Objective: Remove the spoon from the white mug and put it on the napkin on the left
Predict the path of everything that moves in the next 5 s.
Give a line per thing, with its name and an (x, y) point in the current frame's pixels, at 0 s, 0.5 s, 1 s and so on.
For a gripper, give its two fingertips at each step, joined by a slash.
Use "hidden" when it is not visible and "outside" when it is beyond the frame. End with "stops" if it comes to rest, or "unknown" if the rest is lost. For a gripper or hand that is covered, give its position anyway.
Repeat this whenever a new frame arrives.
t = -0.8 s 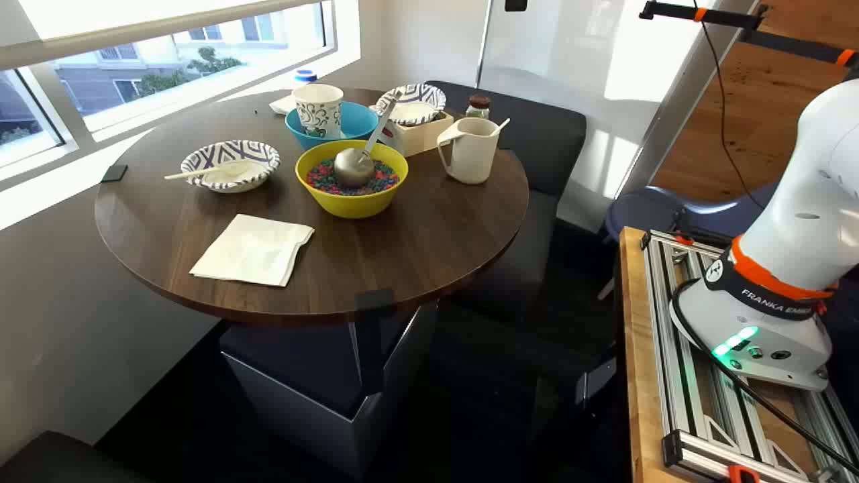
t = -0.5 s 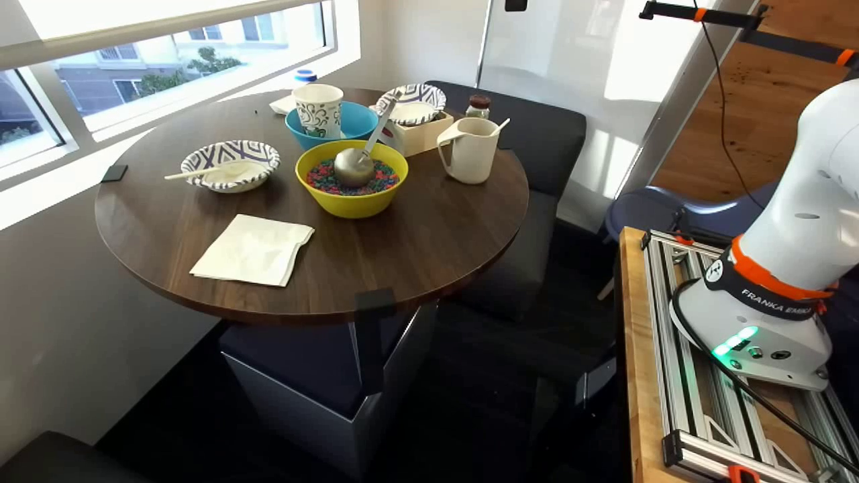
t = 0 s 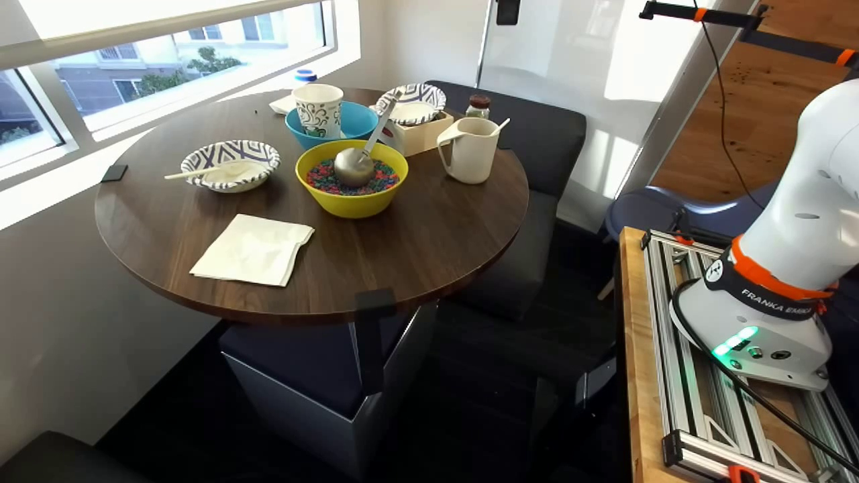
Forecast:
cream plastic spoon: (479, 148) (479, 148) (479, 148) (479, 148) (479, 148) (479, 148) (479, 148) (479, 148) (483, 146) (491, 127) (499, 91)
gripper: (503, 1)/(506, 23) (497, 83)/(498, 111) (513, 103)/(514, 124) (503, 107)/(503, 127) (497, 117)/(495, 129) (493, 123)/(493, 128) (487, 132)/(487, 137) (485, 140)/(485, 146) (487, 145)/(487, 148) (492, 129)/(492, 132) (509, 88)/(509, 91)

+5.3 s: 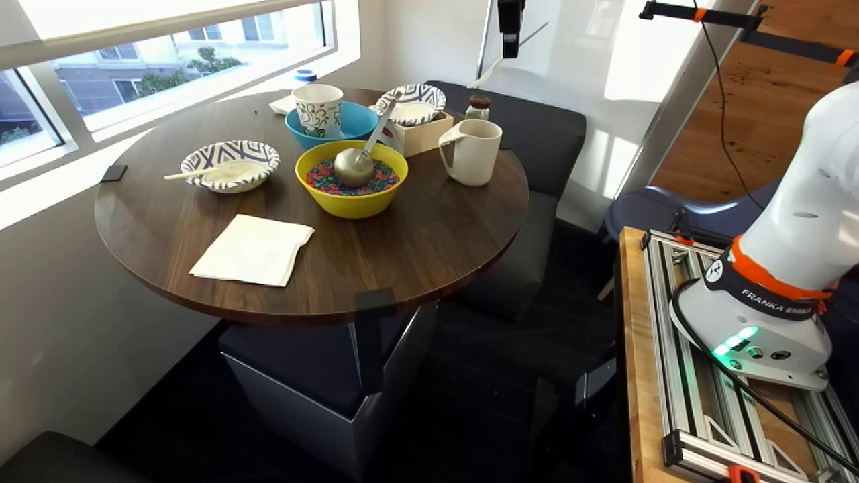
cream plastic spoon: (505, 59) (427, 46) (363, 93) (342, 118) (327, 139) (312, 161) (284, 200) (267, 231) (263, 243) (264, 250) (264, 251)
gripper: (511, 53)/(510, 57) (439, 36)/(438, 42) (369, 89)/(368, 96) (337, 144)/(335, 151) (330, 165)/(327, 172) (325, 161)/(322, 168) (298, 194)/(295, 201) (279, 230)/(275, 236) (274, 240)/(269, 247) (275, 223)/(250, 257) (323, 195)/(297, 245)

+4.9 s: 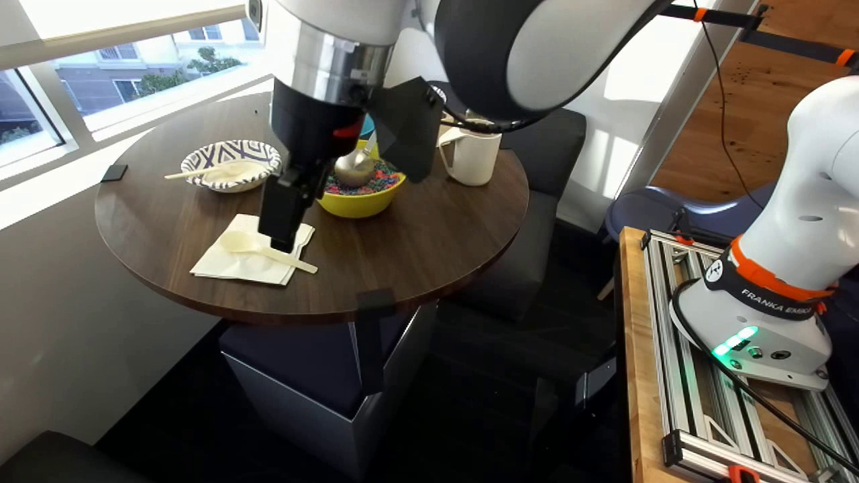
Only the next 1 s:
gripper: (309, 197)/(280, 247) (414, 133)/(401, 169) (487, 84)/(477, 105)

